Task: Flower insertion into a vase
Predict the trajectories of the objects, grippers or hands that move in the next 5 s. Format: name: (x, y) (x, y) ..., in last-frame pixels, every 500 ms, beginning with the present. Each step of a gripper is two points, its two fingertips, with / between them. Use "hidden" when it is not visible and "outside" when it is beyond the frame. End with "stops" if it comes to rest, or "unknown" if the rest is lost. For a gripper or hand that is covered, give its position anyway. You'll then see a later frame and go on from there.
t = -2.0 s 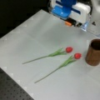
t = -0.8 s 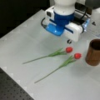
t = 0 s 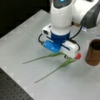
red tulip: (60, 67) (60, 67) (60, 67) (60, 67) (60, 67) (60, 67) (59, 67) (58, 67) (57, 65) (58, 59) (61, 49)
gripper: (54, 50)/(65, 57) (54, 52)/(65, 59) (53, 58)/(64, 65) (53, 62)/(63, 69) (52, 65)/(62, 72) (52, 66)/(61, 73) (54, 69)/(57, 71) (55, 70)/(56, 70) (55, 68)/(55, 69) (56, 63)/(56, 63) (59, 51)/(59, 51)

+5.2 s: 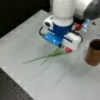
red tulip: (62, 44) (64, 31) (68, 19) (75, 14) (82, 9) (95, 5) hidden hidden hidden hidden hidden
gripper: (60, 47)/(61, 47) (61, 34)/(62, 35) (65, 24)/(65, 24) (68, 13)/(68, 13) (76, 12)/(77, 12) (93, 6)/(94, 6) outside outside outside outside outside

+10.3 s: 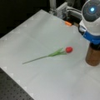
gripper: (98, 35)/outside (90, 31)/outside (85, 33)/(98, 42) (77, 29)/(89, 37) (63, 28)/(73, 35) (53, 32)/(62, 39) (50, 39)/(58, 46) (46, 42)/(55, 49) (42, 46)/(51, 52) (40, 49)/(49, 56) (41, 53)/(50, 59)

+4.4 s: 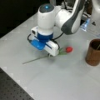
red tulip: (49, 56) (49, 56) (49, 56) (49, 55) (49, 55) (49, 53) (50, 50) (53, 45) (64, 36) hidden hidden
gripper: (40, 49)/(49, 55) (41, 52)/(49, 59) (42, 53)/(50, 60) (44, 55)/(50, 60) (46, 57)/(47, 58) (47, 57)/(47, 58) (48, 52)/(48, 53) (51, 48)/(51, 48) (60, 38)/(61, 38) (81, 30)/(81, 30) outside

